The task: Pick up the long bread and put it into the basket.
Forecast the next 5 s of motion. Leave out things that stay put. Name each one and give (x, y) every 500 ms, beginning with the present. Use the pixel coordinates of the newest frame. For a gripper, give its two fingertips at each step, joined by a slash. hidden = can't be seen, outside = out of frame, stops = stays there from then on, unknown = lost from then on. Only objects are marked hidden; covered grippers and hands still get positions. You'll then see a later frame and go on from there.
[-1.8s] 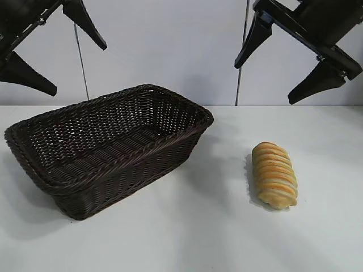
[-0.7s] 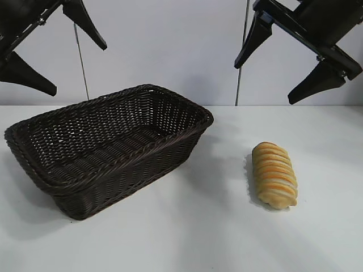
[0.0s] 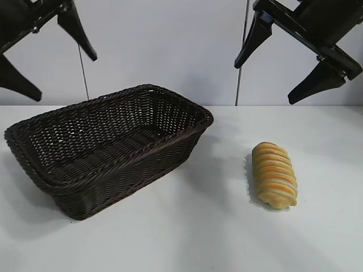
dark wicker basket: (109, 150) (109, 150) (109, 150) (110, 149) (113, 128) (123, 113) (138, 140) (143, 153) (145, 155) (146, 157) (147, 158)
left gripper: (40, 99)/(95, 59) (0, 140)/(60, 116) (13, 173)/(67, 148) (22, 183)/(57, 167) (25, 150)/(38, 146) (36, 127)/(48, 122) (57, 143)/(68, 140) (54, 142)/(66, 137) (33, 116)/(46, 107) (12, 90)/(26, 76) outside

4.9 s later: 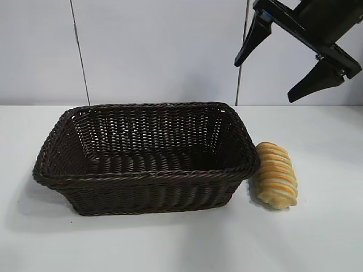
right gripper: (236, 65)/(289, 100) (236, 65)/(289, 100) (236, 65)/(289, 100) (236, 66)/(289, 100) (236, 66)/(289, 100) (236, 66)/(289, 99) (240, 70)/(294, 99) (247, 92)/(302, 114) (255, 121)/(310, 136) (262, 148)/(316, 156) (260, 151)/(306, 159)

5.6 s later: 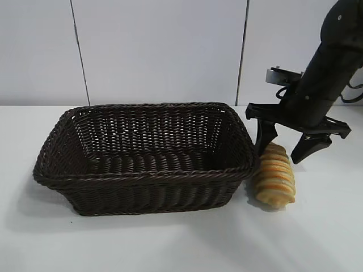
long striped bread: (274, 175) (277, 176) (288, 139) (277, 83) (208, 78) (172, 94) (156, 120) (149, 143) (130, 156) (116, 164) (116, 164)
right gripper: (258, 155)/(294, 162) (269, 158)/(287, 159) (283, 122)/(296, 121) (270, 65)/(285, 63) (200, 60)/(215, 56) (159, 81)/(168, 76) (141, 109)/(147, 103) (135, 133)/(146, 125) (133, 96)/(164, 86) (153, 12)/(209, 7) (276, 17)/(331, 15)

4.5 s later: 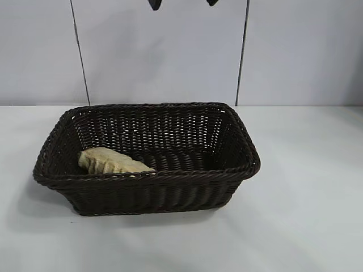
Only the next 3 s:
right gripper: (155, 10)/(212, 5) (281, 17)/(336, 15) outside outside outside outside outside

